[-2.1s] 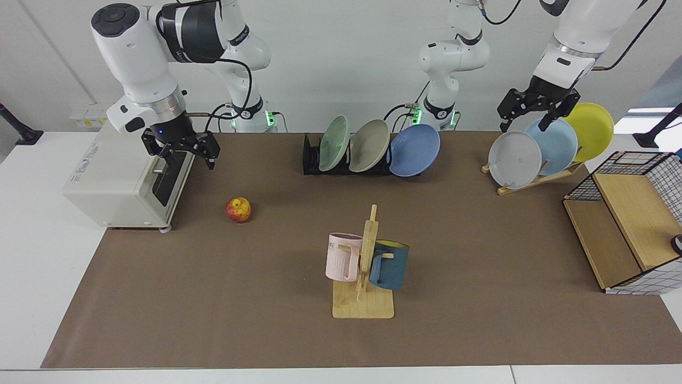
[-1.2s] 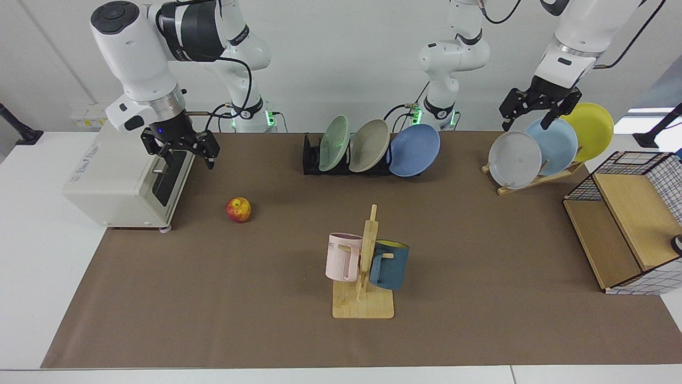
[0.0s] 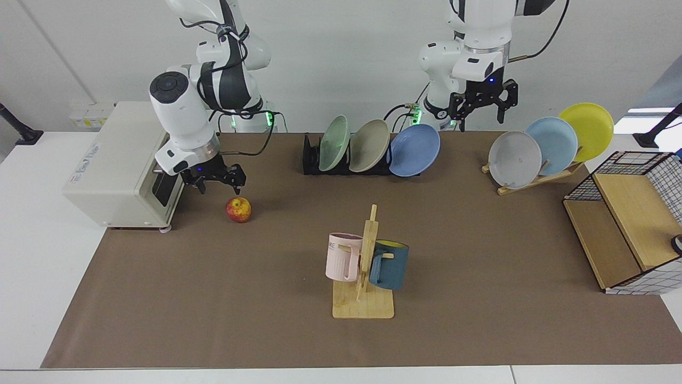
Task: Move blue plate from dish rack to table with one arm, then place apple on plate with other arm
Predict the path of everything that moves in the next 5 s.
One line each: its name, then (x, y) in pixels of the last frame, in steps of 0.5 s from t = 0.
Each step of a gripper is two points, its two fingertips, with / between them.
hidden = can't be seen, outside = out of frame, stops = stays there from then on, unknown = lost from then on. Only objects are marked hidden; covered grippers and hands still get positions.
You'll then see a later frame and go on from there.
red-yellow apple: (239, 209) (239, 209) (239, 209) (236, 209) (230, 204) (221, 190) (212, 175) (206, 167) stops
blue plate: (413, 150) (413, 150) (413, 150) (413, 150) (413, 151) (414, 152) (415, 154) (421, 157) (427, 160) (392, 193) (365, 209)
robot's left gripper: (464, 131)/(499, 123) (435, 146)/(465, 135) (431, 150)/(459, 141) (424, 150)/(450, 144) (425, 150)/(446, 145) (438, 150)/(442, 149) (439, 144)/(440, 143) (436, 138)/(438, 137) (446, 132)/(448, 131) (422, 183)/(424, 182) (390, 204)/(391, 204)
robot's right gripper: (206, 192)/(238, 193) (219, 203)/(249, 204) (224, 211)/(252, 211) (229, 213)/(251, 214) (222, 207)/(246, 207) (212, 191)/(238, 192) (203, 178)/(230, 179) (196, 168)/(224, 169) stops

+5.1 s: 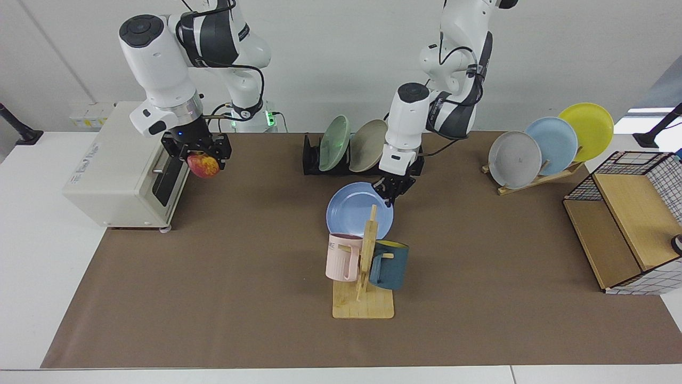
red-yellow apple: (204, 163) (204, 163) (207, 164) (226, 168) (291, 183) (339, 196) (354, 211) stops
robot's left gripper: (387, 207)/(389, 206) (382, 205)/(384, 205) (386, 210)/(401, 208) (420, 202)/(450, 195) (473, 174)/(508, 167) (513, 142)/(550, 140) (506, 145)/(542, 144) stops
robot's right gripper: (195, 167)/(223, 168) (195, 167)/(223, 168) (198, 167)/(225, 168) (220, 174)/(247, 173) (286, 186)/(311, 189) (336, 198)/(359, 203) (345, 211)/(366, 216) (341, 207)/(369, 214) (298, 190)/(331, 194) (219, 194)/(255, 193) (164, 184)/(201, 183)

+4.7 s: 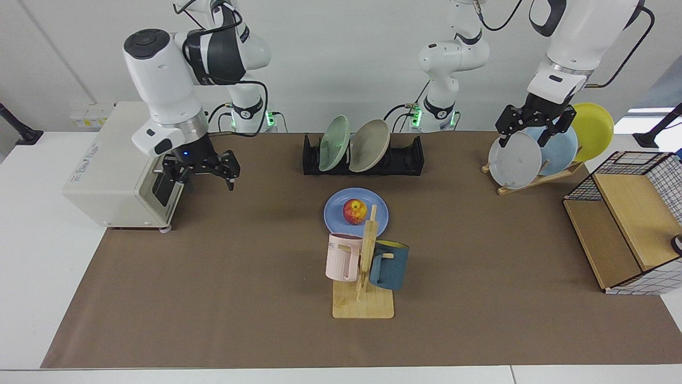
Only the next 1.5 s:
robot's right gripper: (194, 192)/(231, 189) (164, 178)/(200, 177) (172, 167)/(208, 168) (172, 166)/(207, 168)

